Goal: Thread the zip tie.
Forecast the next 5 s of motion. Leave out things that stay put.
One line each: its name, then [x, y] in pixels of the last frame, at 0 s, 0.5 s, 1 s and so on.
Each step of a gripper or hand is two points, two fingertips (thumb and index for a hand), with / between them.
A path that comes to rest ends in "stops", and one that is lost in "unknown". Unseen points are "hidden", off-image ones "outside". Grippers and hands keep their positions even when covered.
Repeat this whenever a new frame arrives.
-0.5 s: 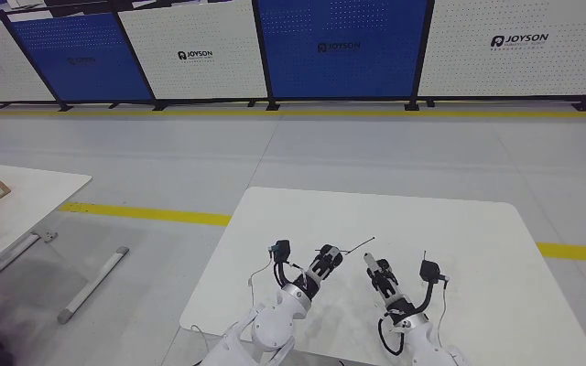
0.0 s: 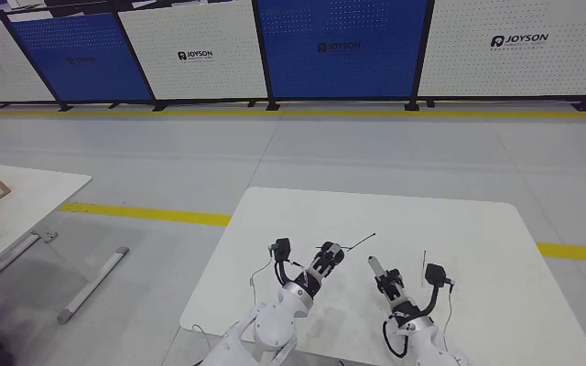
black zip tie: [347, 247] [350, 247] [354, 248] [357, 248] [358, 251] [359, 254] [360, 256] [360, 255] [357, 253] [350, 250] [347, 249]
robot's left gripper: [338, 243]/[338, 243] [340, 239]/[340, 239] [345, 241]/[345, 240] [348, 244]/[348, 244] [351, 250]/[351, 250] [353, 252]/[353, 252] [353, 253]/[354, 253] [353, 250]/[354, 250] [354, 248]/[354, 247] [352, 243]/[352, 243] [353, 243]/[353, 243]
robot's right gripper: [369, 258]/[385, 272] [357, 267]/[392, 268] [350, 273]/[388, 269] [353, 264]/[382, 261] [353, 261]/[368, 258] [355, 259]/[366, 257] [360, 258]/[360, 258] [358, 259]/[358, 259] stops

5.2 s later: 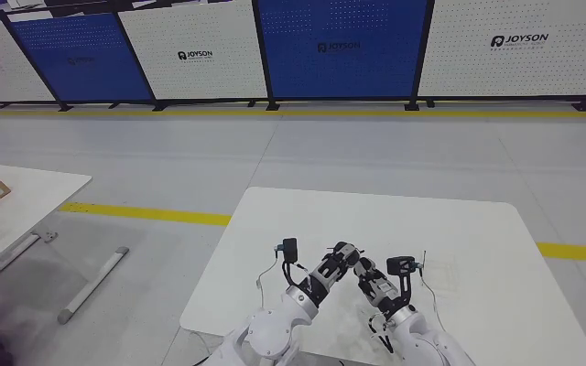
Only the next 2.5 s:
black zip tie: [347, 250] [329, 247] [312, 245] [302, 244] stops
robot's left gripper: [353, 243]/[353, 243] [347, 241]/[347, 241] [316, 242]/[316, 242] [303, 239]/[303, 238] [307, 243]/[307, 243] [307, 243]/[308, 243]
robot's right gripper: [354, 260]/[354, 260] [358, 257]/[365, 256] [442, 250]/[462, 258] [453, 252]/[473, 261] [496, 250]/[511, 269] [495, 250]/[511, 269]

